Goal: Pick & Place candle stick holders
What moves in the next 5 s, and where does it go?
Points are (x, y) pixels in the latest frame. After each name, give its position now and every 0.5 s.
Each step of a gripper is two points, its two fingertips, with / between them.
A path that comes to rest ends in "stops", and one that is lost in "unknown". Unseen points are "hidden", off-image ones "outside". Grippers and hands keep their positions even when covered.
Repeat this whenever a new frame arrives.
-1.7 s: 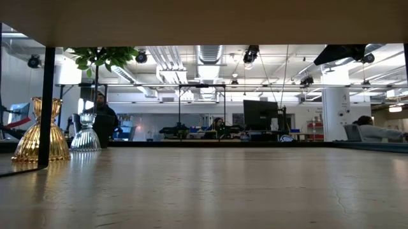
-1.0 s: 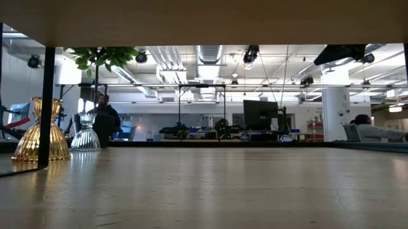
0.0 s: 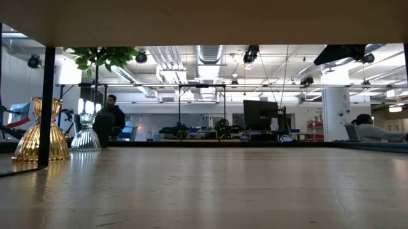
left gripper: outside outside outside outside outside outside outside (34, 99)/(51, 96) (33, 109)/(50, 106) (32, 120)/(50, 115) (39, 106)/(51, 105)

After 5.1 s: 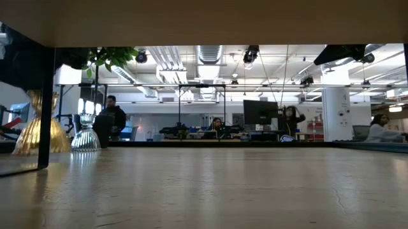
gold ribbed candlestick holder: (42, 125) (74, 27) hidden hidden hidden hidden hidden hidden hidden hidden hidden

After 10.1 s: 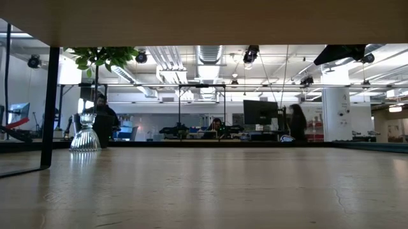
left gripper: outside outside outside outside outside outside outside outside (90, 77)/(101, 77) (96, 100)/(107, 101) (93, 106)/(103, 108)

